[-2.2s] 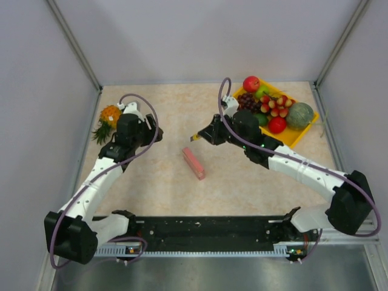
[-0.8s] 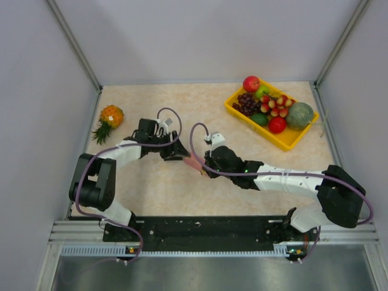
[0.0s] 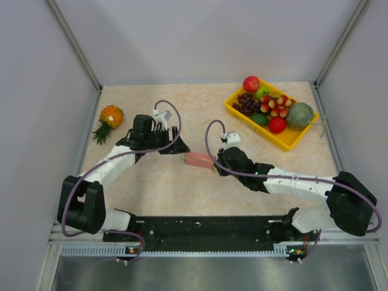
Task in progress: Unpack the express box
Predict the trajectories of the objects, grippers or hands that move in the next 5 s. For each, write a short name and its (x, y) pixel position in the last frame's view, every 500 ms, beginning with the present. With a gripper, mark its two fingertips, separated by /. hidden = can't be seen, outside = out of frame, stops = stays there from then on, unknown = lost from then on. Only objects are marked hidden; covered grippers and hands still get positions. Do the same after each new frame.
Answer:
yellow utility knife: (224, 165) (228, 157) (242, 153) (238, 149) (234, 144) stops
robot's left gripper: (180, 151)/(190, 150) (193, 144)/(205, 151) (198, 152)/(205, 159) (202, 156)/(206, 160) stops
robot's right gripper: (217, 163)/(218, 163) (219, 153)/(220, 153) (235, 150)/(236, 150) (231, 146)/(232, 146) (227, 140)/(228, 140) (228, 140)/(229, 140) (226, 142)/(226, 142) stops

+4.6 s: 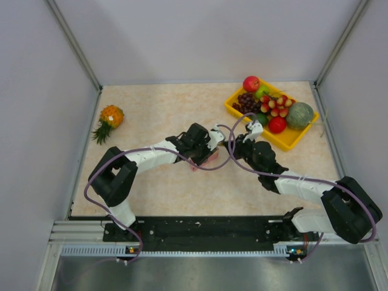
yellow utility knife: (232, 144) (234, 144) (235, 145) (237, 149) (241, 153) (245, 157) (238, 159) (230, 175) (231, 178) stops
robot's left gripper: (203, 157)/(206, 161) (203, 157)/(206, 161) (203, 158)/(206, 162) (203, 158)/(206, 162) (200, 156)/(204, 160) (200, 149)/(214, 162) (177, 128)/(197, 136) (172, 140)/(190, 142) (184, 151)/(199, 153) (196, 151)/(210, 154) (203, 155)/(208, 156)
robot's right gripper: (225, 142)/(226, 142) (226, 143)/(227, 143) (227, 145)/(228, 144) (228, 147)/(229, 147) (234, 154)/(235, 154) (240, 158)/(241, 158) (232, 160)/(233, 160) (223, 173)/(229, 174) (233, 162)/(250, 166) (227, 160)/(243, 161) (220, 162)/(235, 162)

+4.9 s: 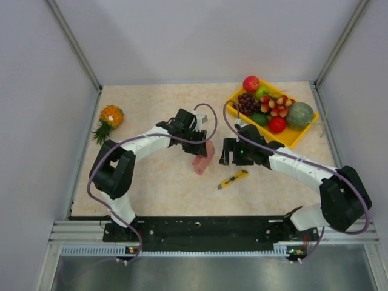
pink cardboard box: (204, 158) (216, 166) (213, 168) (213, 168) (213, 168) (213, 168) (211, 167) (211, 167) (211, 166) (210, 164) (203, 163)
robot's left gripper: (201, 155)/(207, 156) (209, 165)/(215, 162) (195, 165)/(206, 162) (197, 167)/(203, 165) (198, 167)/(204, 165) (198, 167)/(203, 166) (195, 166)/(199, 165) (196, 165)/(201, 164) (203, 167)/(203, 167) (202, 161)/(202, 161) (197, 161)/(197, 161)
robot's right gripper: (220, 162)/(236, 162) (218, 162)/(234, 161) (217, 168)/(233, 167) (216, 166)/(228, 165) (216, 165)/(224, 165) (216, 165)/(224, 165) (216, 165)/(223, 165) (217, 164)/(223, 165) (217, 164)/(223, 164) (217, 159)/(228, 160) (207, 160)/(222, 160)

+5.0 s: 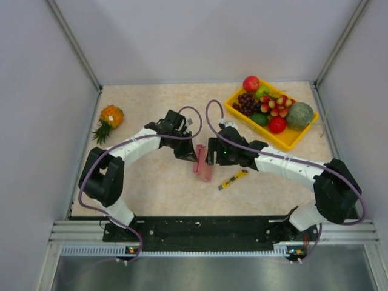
pink cardboard box: (204, 163) (200, 163) (199, 162) (201, 160) (201, 160) (198, 161) (196, 162) (194, 162) (192, 162) (189, 161) (188, 160)
orange tube with white cap: hidden hidden (200, 163) (202, 162) (201, 162) (198, 163) (194, 164) (192, 164) (191, 162) (193, 158) (204, 156)
robot's left gripper: (197, 161)/(197, 161) (196, 160)/(196, 160) (191, 158)/(191, 158) (189, 156)/(189, 156) (189, 154)/(189, 154) (188, 157)/(188, 157) (188, 157)/(188, 157) (188, 157)/(188, 157) (185, 157)/(185, 157) (181, 157)/(182, 157) (179, 155)/(180, 155)
robot's right gripper: (207, 160)/(222, 160) (200, 162)/(213, 162) (206, 163)/(217, 163) (214, 163)/(225, 163) (202, 160)/(208, 159) (197, 167)/(202, 167) (190, 168)/(196, 168) (189, 167)/(193, 167) (191, 165)/(192, 165) (194, 156)/(195, 156) (202, 155)/(203, 155)

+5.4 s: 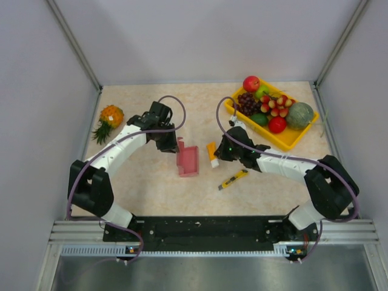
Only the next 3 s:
robot's left gripper: (176, 152)/(179, 151) (173, 152)/(181, 150) (176, 149)/(189, 147) (159, 138)/(178, 136) (127, 153)/(148, 154) (111, 161)/(134, 164) (106, 162)/(130, 164)
robot's right gripper: (216, 153)/(216, 153) (219, 156)/(222, 156) (222, 148)/(234, 151) (246, 151)/(267, 156) (301, 153)/(324, 159) (308, 156)/(332, 163) (307, 158)/(331, 164)

